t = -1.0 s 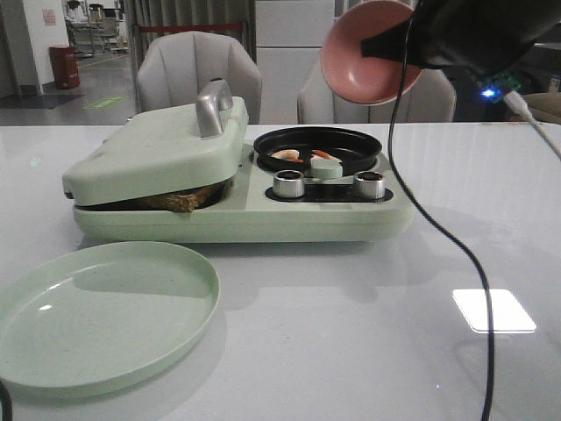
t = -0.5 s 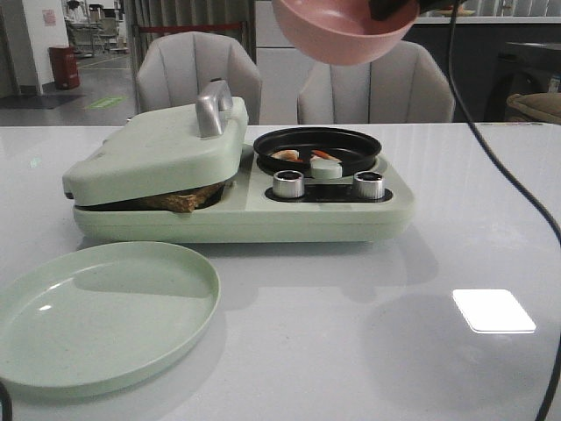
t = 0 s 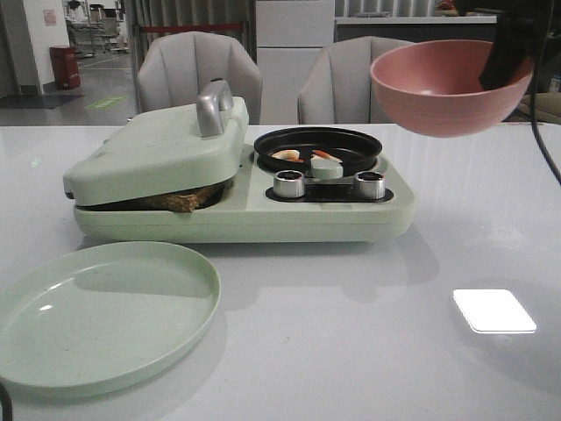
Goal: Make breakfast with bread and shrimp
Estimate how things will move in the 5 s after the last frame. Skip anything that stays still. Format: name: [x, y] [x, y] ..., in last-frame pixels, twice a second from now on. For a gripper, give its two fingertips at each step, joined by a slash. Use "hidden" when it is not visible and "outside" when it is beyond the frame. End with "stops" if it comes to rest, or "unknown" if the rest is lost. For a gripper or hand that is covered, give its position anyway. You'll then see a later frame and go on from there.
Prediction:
pink bowl: [451, 87] [495, 171] [501, 221] [501, 230] stops
robot's right gripper: [494, 81]/[512, 83] [556, 164]/outside [541, 214]/outside [528, 32]/outside outside outside outside outside stops

